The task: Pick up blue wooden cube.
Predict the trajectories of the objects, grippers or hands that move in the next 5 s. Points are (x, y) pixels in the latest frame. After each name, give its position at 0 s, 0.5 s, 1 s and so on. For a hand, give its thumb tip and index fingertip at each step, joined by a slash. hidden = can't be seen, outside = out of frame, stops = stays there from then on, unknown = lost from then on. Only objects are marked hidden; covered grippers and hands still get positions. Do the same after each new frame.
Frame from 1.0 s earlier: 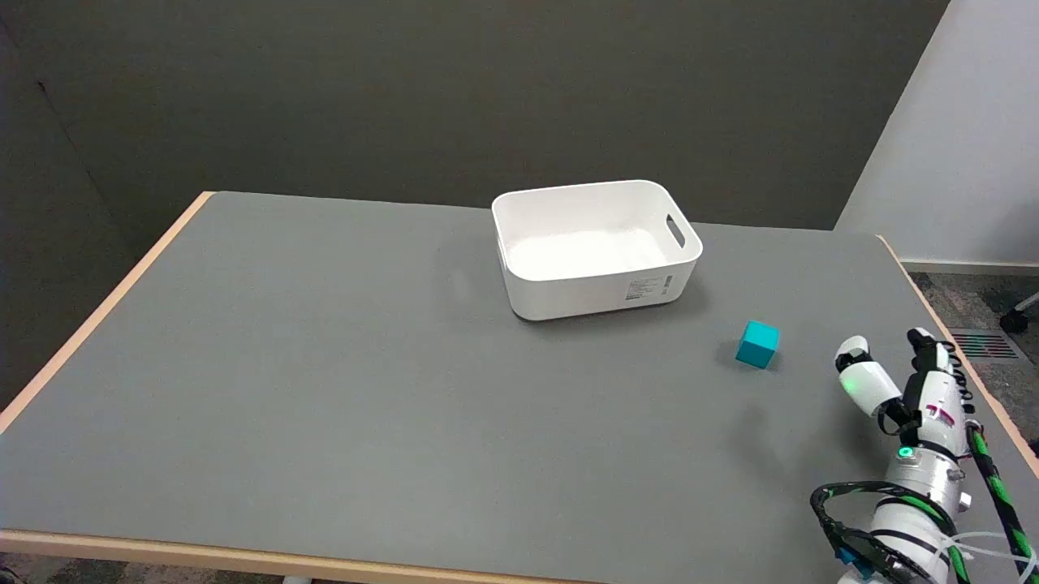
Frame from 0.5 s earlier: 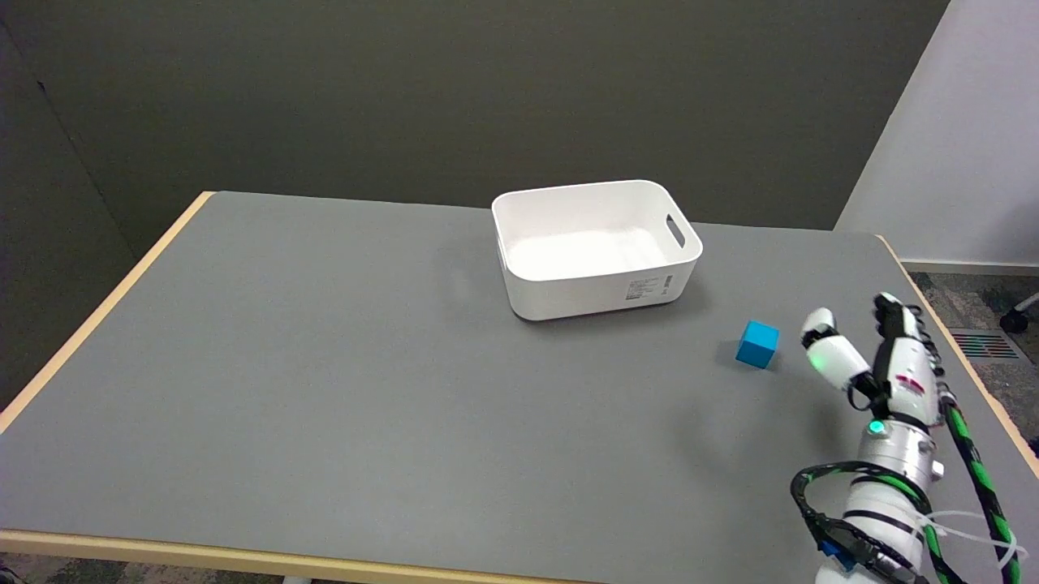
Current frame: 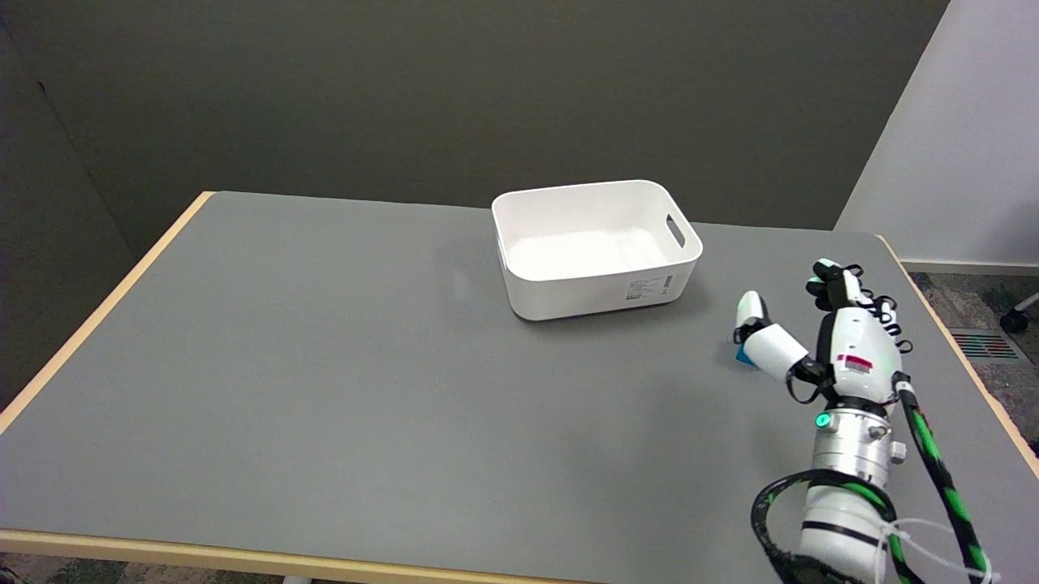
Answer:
white robot hand: (752, 297)/(820, 264) (727, 315)/(810, 281) (747, 330)/(818, 282) (760, 333)/(808, 276) (719, 303)/(737, 243) (768, 245)/(779, 183) (784, 296)/(786, 239) (779, 316)/(780, 262) (768, 327)/(771, 278) (756, 339)/(761, 294) (755, 348)/(763, 304)

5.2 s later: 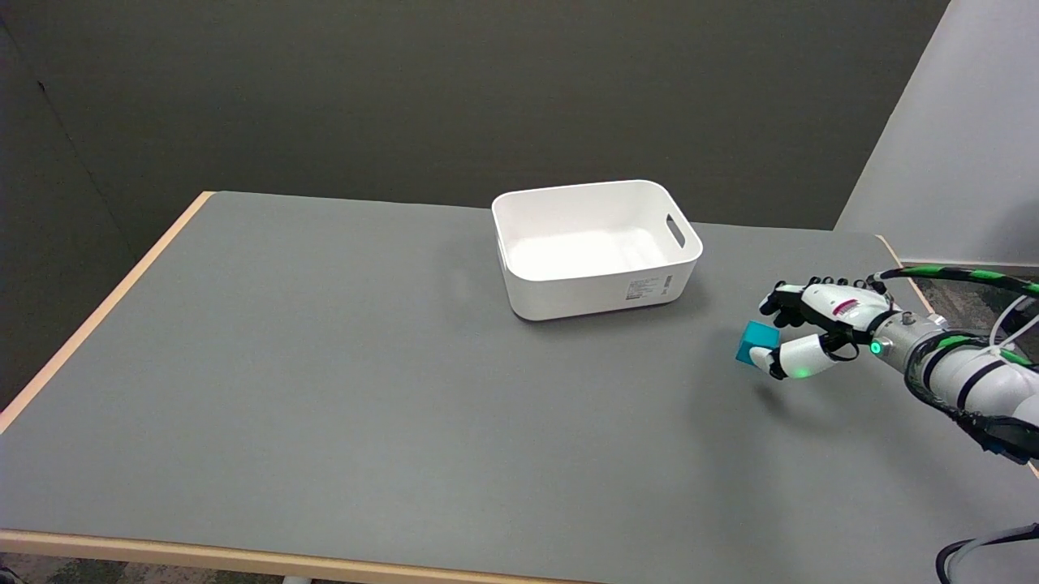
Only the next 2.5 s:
blue wooden cube: (758, 344) (758, 344) (756, 349) (758, 344) (765, 303) (779, 213)
white robot hand: (755, 352)/(763, 308) (753, 360)/(758, 316) (756, 365)/(765, 324) (756, 367)/(766, 321) (761, 326)/(776, 281) (771, 240)/(794, 190)

